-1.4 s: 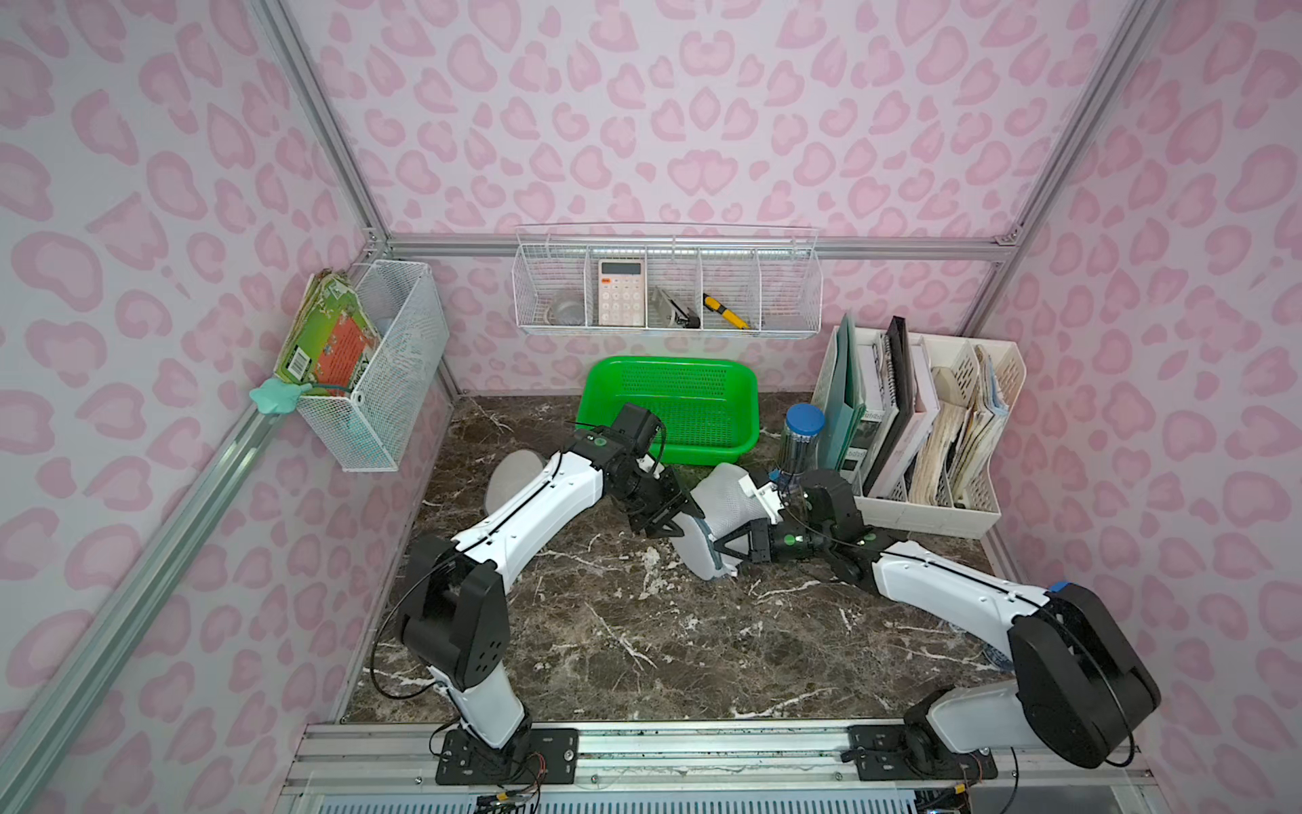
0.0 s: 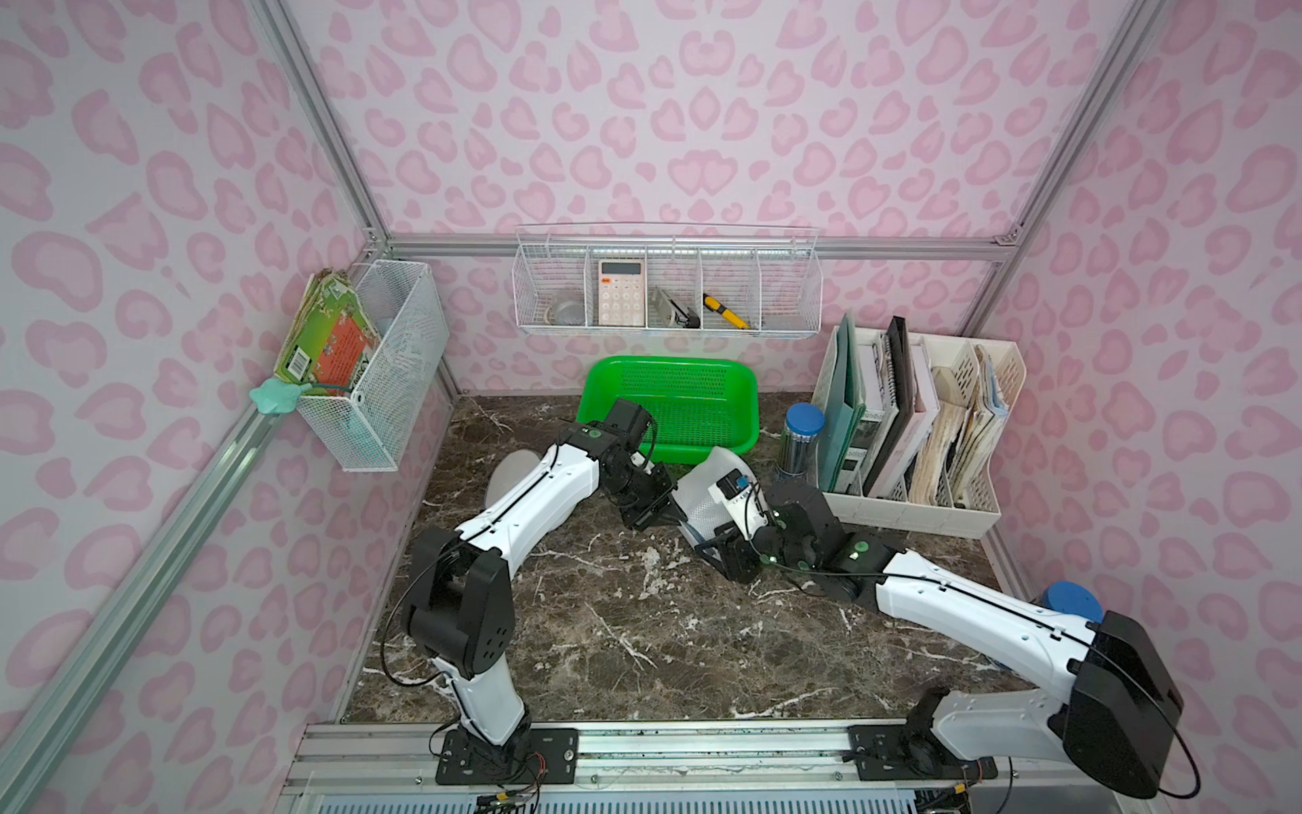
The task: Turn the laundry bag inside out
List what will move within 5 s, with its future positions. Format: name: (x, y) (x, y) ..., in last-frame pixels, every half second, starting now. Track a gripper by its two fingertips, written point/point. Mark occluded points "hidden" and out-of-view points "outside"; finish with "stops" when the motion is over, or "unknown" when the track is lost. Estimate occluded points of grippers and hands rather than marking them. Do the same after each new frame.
white mesh laundry bag: (712, 501) (697, 510) (676, 513) (628, 491) stops
robot's left gripper: (684, 522)/(687, 519) (684, 523)/(688, 520) (655, 509)/(679, 484) (545, 506)/(581, 463) (529, 521)/(566, 478) (530, 530)/(568, 488) (490, 557)/(538, 523) (492, 537)/(541, 521) (490, 514)/(538, 503) stops
robot's right gripper: (695, 550)/(714, 534) (693, 548)/(702, 540) (698, 530)/(699, 529) (650, 492)/(651, 492) (641, 482)/(641, 482) (667, 479)/(693, 488) (760, 492)/(805, 493) (916, 515)/(969, 542) (877, 516)/(932, 525) (869, 493)/(923, 497) (869, 493)/(922, 497)

